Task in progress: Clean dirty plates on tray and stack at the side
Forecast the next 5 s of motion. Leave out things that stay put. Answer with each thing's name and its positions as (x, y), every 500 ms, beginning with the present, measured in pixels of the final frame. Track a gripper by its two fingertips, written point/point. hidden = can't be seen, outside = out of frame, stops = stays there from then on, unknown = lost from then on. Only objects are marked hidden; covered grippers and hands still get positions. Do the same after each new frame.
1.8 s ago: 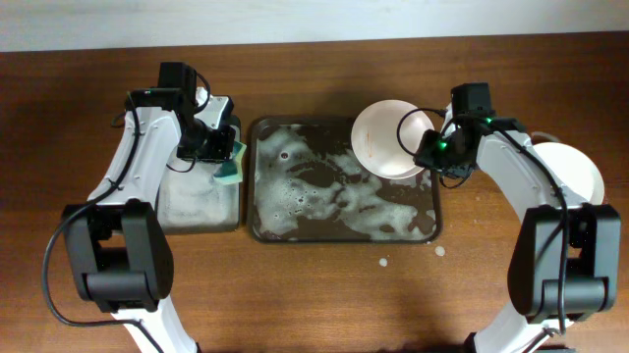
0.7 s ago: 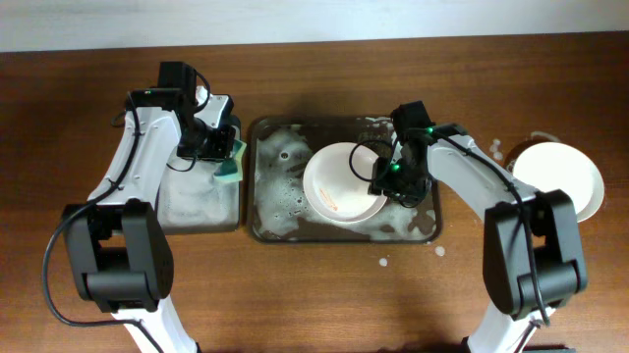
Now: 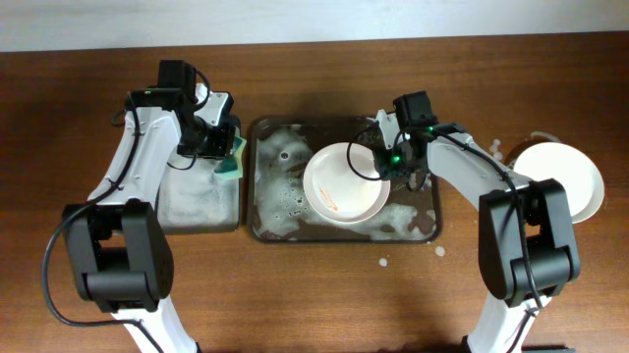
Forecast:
pale pink plate: (346, 182) (338, 177) (330, 172) (328, 170) stops
green and yellow sponge: (232, 159) (264, 159) (297, 160) (309, 167) (307, 163) (307, 157) (307, 159) (307, 161) (308, 160) (311, 159) (315, 162)
robot's left gripper: (230, 152)/(230, 152) (230, 152)/(230, 152) (285, 146)/(285, 146) (314, 156)/(314, 156) (310, 144)/(310, 144) (309, 144)/(309, 144) (309, 145)/(309, 145) (308, 155)/(308, 155) (314, 151)/(314, 151) (316, 152)/(316, 152) (320, 154)/(320, 154)
robot's right gripper: (378, 167)/(388, 164) (381, 177)/(382, 177) (368, 181)/(368, 181) stops

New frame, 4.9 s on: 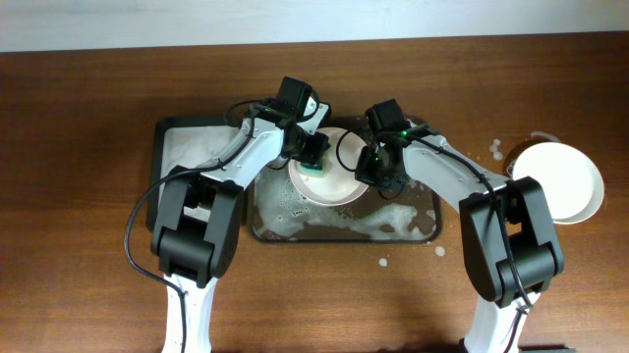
green and yellow sponge: (314, 162) (316, 162) (318, 163) (318, 160) (317, 157) (317, 157) (314, 161) (318, 156) (321, 156) (316, 166) (310, 176)
robot's left gripper: (320, 154)/(320, 154) (324, 155)/(324, 155) (325, 155)/(325, 155) (326, 147)/(326, 147) (321, 155)/(321, 155) (321, 147)/(321, 147) (321, 153)/(321, 153) (322, 153)/(322, 153) (325, 152)/(325, 152) (323, 147)/(323, 147) (318, 185)/(318, 185)

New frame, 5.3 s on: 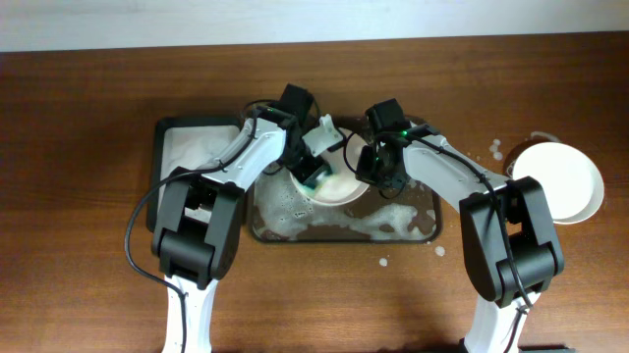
pale pink plate: (330, 167) (325, 170) (323, 168) (319, 166) (317, 167) (317, 170) (317, 173) (320, 164) (320, 164) (319, 167) (332, 162)
green and yellow sponge: (314, 178) (306, 178) (310, 175) (300, 168) (294, 168) (299, 173) (305, 178) (300, 157) (275, 145) (245, 135) (202, 135)
robot's left gripper: (319, 176)/(319, 176) (296, 162)/(296, 162) (319, 175)/(319, 175) (288, 144)/(288, 144) (328, 178)/(328, 178) (301, 142)/(301, 142) (313, 176)/(313, 176) (306, 141)/(306, 141) (311, 180)/(311, 180) (297, 135)/(297, 135) (194, 125)/(194, 125)
robot's right gripper: (370, 178)/(370, 178) (360, 177)/(360, 177) (361, 177)/(361, 177) (356, 175)/(356, 175) (358, 176)/(359, 176) (359, 176)/(359, 176) (359, 176)/(359, 176) (360, 176)/(360, 176) (359, 177)/(359, 177) (359, 177)/(359, 177) (365, 177)/(366, 177)

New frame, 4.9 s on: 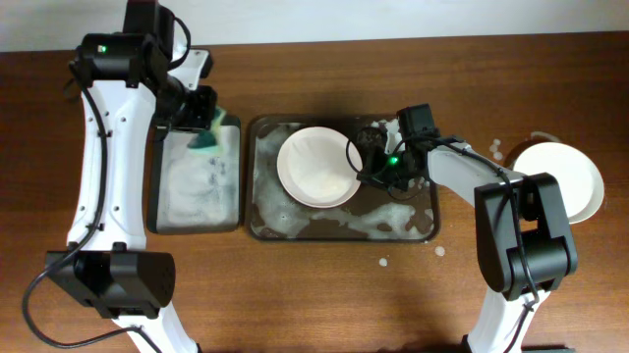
pale pink plate: (319, 167) (371, 146) (382, 144) (387, 147) (403, 139) (455, 143) (526, 158) (568, 183) (563, 182) stops
green and yellow sponge: (207, 133) (189, 141) (198, 152) (200, 150) (210, 170) (213, 175) stops
robot's left gripper: (204, 124)/(204, 124) (191, 123)/(191, 123) (198, 140)/(198, 140) (197, 133)/(197, 133) (182, 159)/(228, 159) (193, 136)/(241, 137) stops
robot's right gripper: (359, 178)/(360, 178) (422, 158)/(423, 158) (408, 154)/(409, 154) (410, 161)/(410, 161) (439, 152)/(439, 152) (464, 150)/(464, 150) (609, 182)/(610, 182) (597, 219)/(597, 219) (561, 142)/(577, 163) (503, 162)/(552, 173) (446, 183)/(507, 152)

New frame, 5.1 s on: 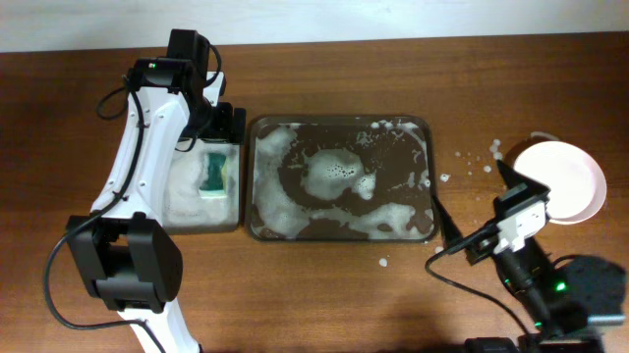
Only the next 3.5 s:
robot's left gripper: (193, 136)/(241, 137) (193, 136)/(241, 137) (193, 136)/(241, 137) (194, 123)/(242, 124) (153, 169)/(209, 169) (154, 215)/(209, 215) (156, 224)/(210, 224) (156, 224)/(210, 223)
robot's right gripper: (434, 197)/(492, 165) (418, 220)/(472, 198) (411, 229)/(459, 207) stops

